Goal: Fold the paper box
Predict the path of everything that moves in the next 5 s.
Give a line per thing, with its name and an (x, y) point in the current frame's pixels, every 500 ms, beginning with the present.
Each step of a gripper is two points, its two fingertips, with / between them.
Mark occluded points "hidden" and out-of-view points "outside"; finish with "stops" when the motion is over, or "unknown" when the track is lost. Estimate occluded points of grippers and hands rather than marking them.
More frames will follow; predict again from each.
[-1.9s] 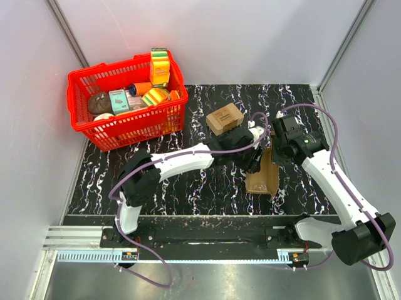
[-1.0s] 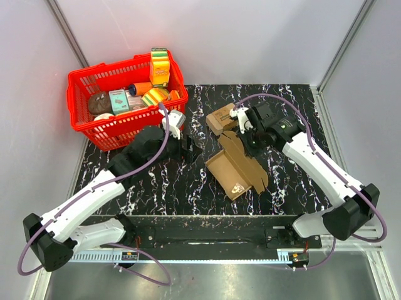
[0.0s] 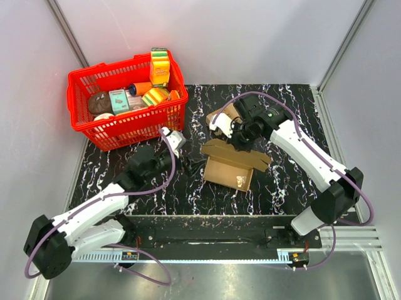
brown cardboard box with hinged lid: (232, 164) (232, 166) (232, 166) (232, 166) (232, 165) (231, 163) (228, 161) (225, 159) stops
robot's left gripper: (191, 141)/(206, 158) (202, 143)/(214, 161) (207, 142)/(214, 153) (207, 146)/(210, 151) (210, 149)/(210, 149) (210, 150)/(210, 150) (203, 149)/(203, 149) (200, 145)/(200, 145) stops
robot's right gripper: (237, 150)/(237, 150) (237, 151)/(237, 151) (237, 151)/(237, 151) (237, 151)/(237, 151) (237, 151)/(237, 151) (234, 149)/(240, 137) (254, 143)/(269, 140) (249, 149)/(263, 145) (248, 145)/(258, 142) (248, 146)/(257, 144) (245, 148)/(248, 147)

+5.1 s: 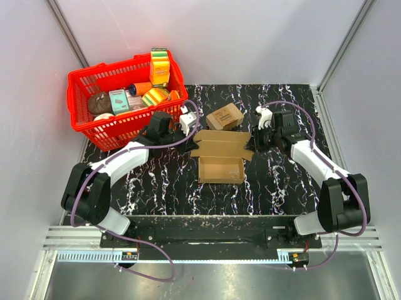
brown cardboard box with hinged lid: (222, 157) (224, 156) (226, 157) (225, 160) (224, 161) (222, 162) (219, 162) (218, 163) (217, 164) (219, 167) (218, 168)
robot's left gripper: (198, 146)/(198, 146) (201, 145)/(201, 145) (205, 146)/(205, 146) (202, 149)/(202, 149) (200, 151)/(200, 151) (194, 149)/(194, 149) (194, 151)/(194, 151) (193, 151)/(193, 151) (192, 156)/(192, 156) (193, 159)/(195, 159) (193, 159)/(198, 159)
robot's right gripper: (246, 148)/(248, 147) (248, 146)/(249, 146) (251, 149)/(251, 149) (246, 150)/(247, 150) (244, 151)/(245, 151) (237, 150)/(237, 150) (237, 151)/(237, 151) (236, 152)/(236, 152) (236, 156)/(236, 156) stops

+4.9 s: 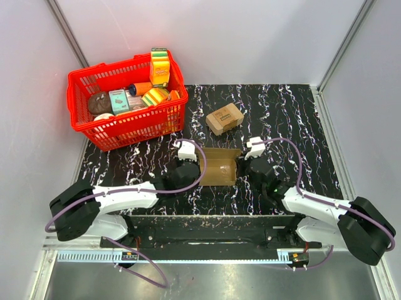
brown cardboard box with hinged lid: (219, 167) (217, 169) (216, 171) (215, 171) (214, 170) (212, 172) (210, 172) stops
robot's left gripper: (192, 158)/(198, 159) (193, 162)/(198, 163) (192, 165)/(197, 166) (190, 167)/(196, 168) (190, 167)/(200, 168) (188, 171)/(200, 173) (189, 177)/(203, 180) (191, 183)/(207, 188) (197, 173)/(207, 180) (195, 144)/(197, 144) (211, 152)/(211, 152)

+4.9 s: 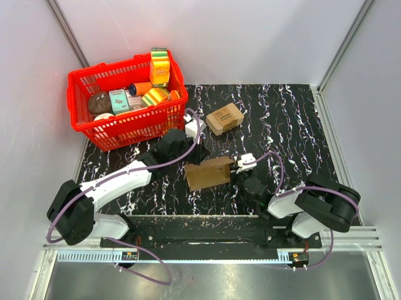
brown cardboard box with hinged lid: (209, 173) (209, 174) (210, 176) (211, 178) (212, 181) stops
robot's left gripper: (209, 152)/(210, 152) (210, 164)/(210, 164) (211, 170)/(212, 170) (212, 170)/(212, 170) (213, 177)/(213, 177) (212, 182)/(212, 182) (210, 181)/(210, 181) (194, 172)/(195, 173) (179, 192)/(179, 192) (181, 193)/(181, 193) (185, 180)/(185, 180)
robot's right gripper: (231, 162)/(231, 162) (230, 164)/(233, 163) (228, 168)/(238, 165) (237, 170)/(247, 169) (246, 164)/(256, 164) (239, 168)/(251, 167) (230, 170)/(243, 168) (237, 162)/(248, 161) (238, 160)/(239, 160) (233, 169)/(234, 169) (233, 172)/(233, 172)

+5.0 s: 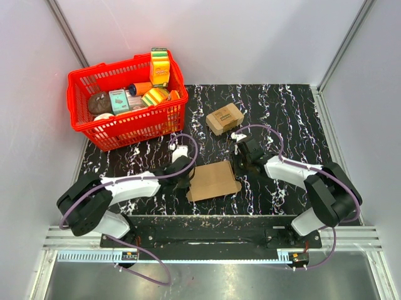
brown cardboard box with hinged lid: (212, 181) (213, 177) (213, 174) stops
robot's left gripper: (186, 180)/(186, 180) (188, 166)/(188, 166) (174, 168)/(178, 168) (175, 168)/(186, 170) (182, 170)/(192, 172) (185, 168)/(194, 170) (188, 168)/(195, 170) (190, 169)/(196, 170) (184, 166)/(195, 169) (186, 177)/(197, 180) (186, 182)/(198, 185)
robot's right gripper: (233, 172)/(234, 172) (237, 171)/(238, 171) (249, 156)/(255, 157) (241, 160)/(250, 161) (235, 166)/(246, 167) (240, 168)/(249, 170) (239, 167)/(249, 169) (238, 167)/(249, 169) (234, 170)/(246, 171) (230, 179)/(242, 179) (229, 182)/(240, 183)

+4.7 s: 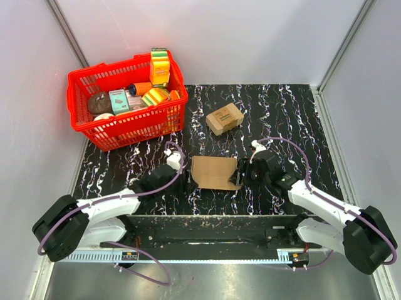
robot's left gripper: (185, 181)/(197, 184) (187, 183)/(198, 186) (188, 183)/(199, 187) (183, 177)/(196, 181) (185, 178)/(199, 183) (189, 177)/(202, 181) (190, 177)/(203, 182) stops

